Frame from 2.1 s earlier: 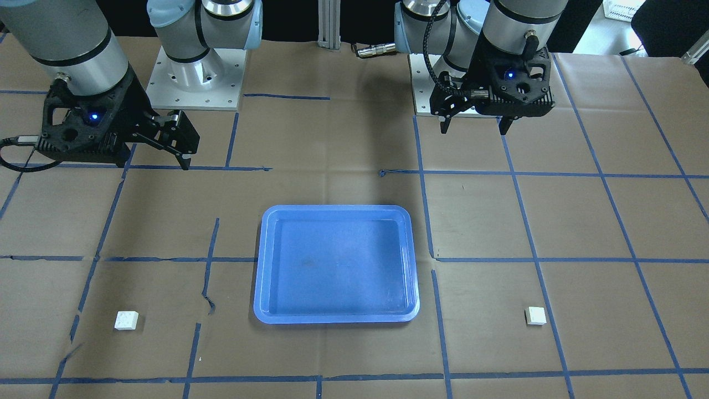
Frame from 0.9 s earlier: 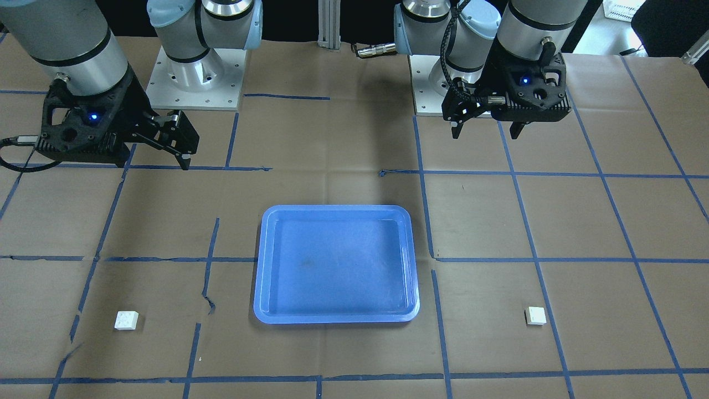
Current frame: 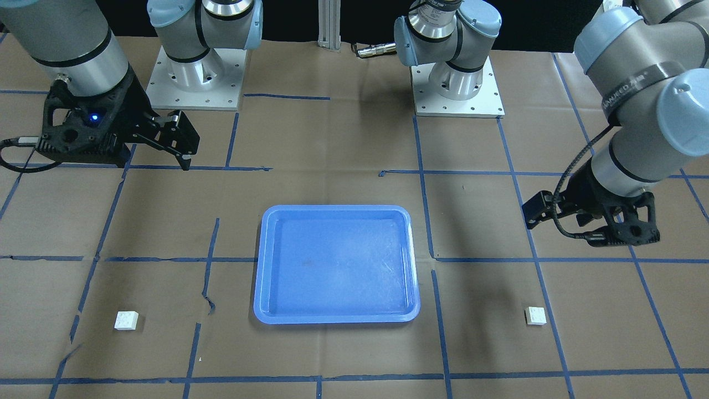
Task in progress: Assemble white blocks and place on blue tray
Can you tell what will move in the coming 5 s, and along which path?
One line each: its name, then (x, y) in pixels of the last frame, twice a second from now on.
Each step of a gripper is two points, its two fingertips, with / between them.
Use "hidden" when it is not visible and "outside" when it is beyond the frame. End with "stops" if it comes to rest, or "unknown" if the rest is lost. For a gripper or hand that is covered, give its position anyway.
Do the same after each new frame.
small white block: (536, 316) (536, 316) (536, 316) (536, 316) (538, 317) (484, 297) (420, 274) (355, 250) (341, 249) (345, 253) (350, 257)
robot's left gripper: (575, 223)/(528, 225) (574, 290)/(530, 291) (559, 314)/(518, 313) (547, 319)/(518, 317) (544, 320)/(528, 317) (500, 314)/(485, 303) (398, 290)/(393, 274) (338, 250)/(338, 236) (337, 248)/(338, 234) (346, 258)/(346, 244) (348, 260)/(348, 245)
robot's right gripper: (186, 167)/(128, 164) (184, 167)/(125, 165) (178, 164)/(117, 177) (158, 171)/(101, 201) (123, 193)/(84, 240) (81, 227)/(65, 278) (81, 260)/(73, 309) (111, 278)/(107, 324) (114, 287)/(109, 333) (119, 296)/(111, 341) (125, 300)/(119, 339)

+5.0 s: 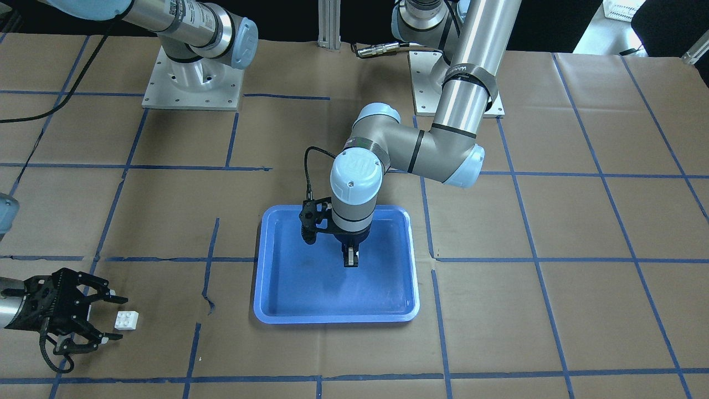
small white block: (126, 320) (119, 321) (112, 322) (173, 305) (240, 286) (279, 273) (312, 262) (323, 258) (327, 257) (333, 255) (337, 252)
robot's left gripper: (348, 260)/(348, 245) (349, 267)/(347, 236) (372, 250)/(364, 210) (409, 190)/(391, 149) (472, 164)/(426, 135) (513, 155)/(458, 146) (519, 153)/(465, 152) stops
robot's right gripper: (125, 300)/(119, 339) (125, 311)/(123, 329) (115, 313)/(111, 331) (151, 295)/(147, 314) (239, 274)/(237, 292) (303, 268)/(300, 284) (320, 255)/(318, 270) (329, 244)/(327, 258) (329, 249)/(327, 262) (336, 246)/(334, 260) (338, 245)/(335, 259)

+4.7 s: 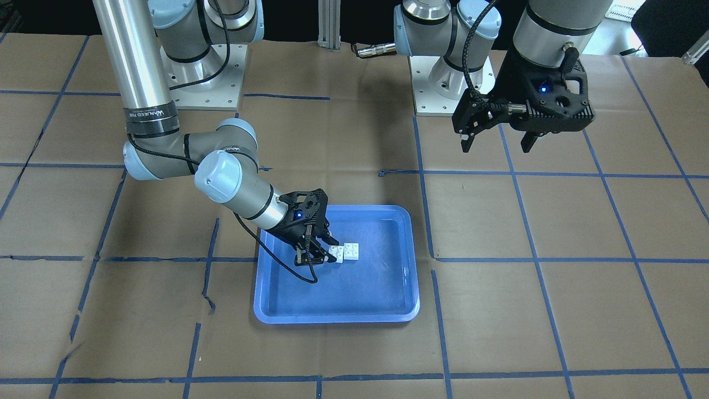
robot's right gripper: (337, 246)/(335, 260) (338, 245)/(336, 258) (340, 243)/(338, 257) (341, 242)/(339, 255) (341, 241)/(339, 254) (341, 241)/(339, 254) (341, 241)/(339, 254) (342, 241)/(340, 254) (342, 239)/(340, 256) (342, 235)/(338, 260) (329, 229)/(318, 265)

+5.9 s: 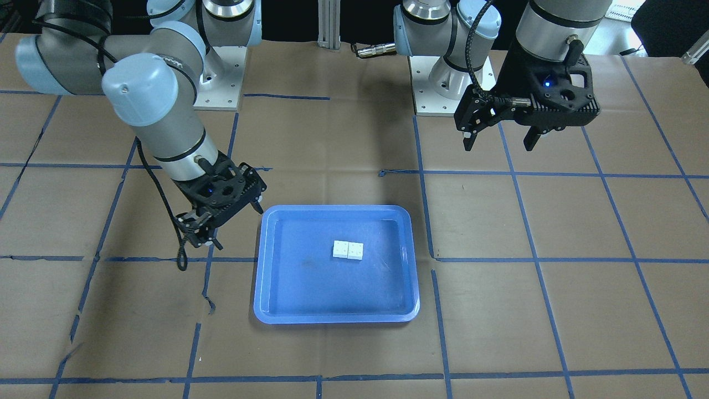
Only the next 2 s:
robot's right gripper: (260, 213)/(224, 246) (205, 194)/(150, 214) (181, 155)/(120, 159) (188, 131)/(129, 130) (189, 132)/(131, 130)

